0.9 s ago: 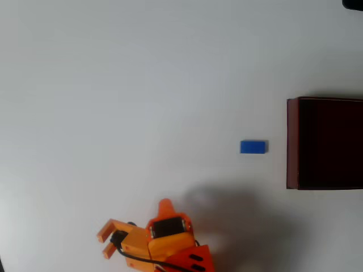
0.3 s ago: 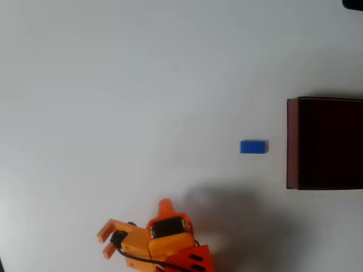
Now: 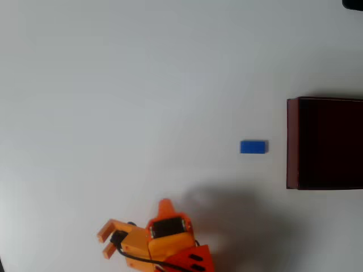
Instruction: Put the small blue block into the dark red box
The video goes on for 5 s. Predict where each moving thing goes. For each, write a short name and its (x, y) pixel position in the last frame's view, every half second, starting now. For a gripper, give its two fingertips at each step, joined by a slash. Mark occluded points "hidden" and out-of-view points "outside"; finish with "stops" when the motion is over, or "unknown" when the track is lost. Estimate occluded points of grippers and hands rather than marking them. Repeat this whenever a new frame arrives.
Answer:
gripper: (166, 205)/(166, 205) (154, 192)/(151, 178) (189, 169)/(187, 146) (225, 162)/(221, 140) (246, 156)/(242, 134) (257, 155)/(254, 133) (260, 159)/(259, 138) (255, 163)/(255, 156) (290, 157)/(293, 150) (324, 154)/(328, 148) (313, 162)/(325, 143)

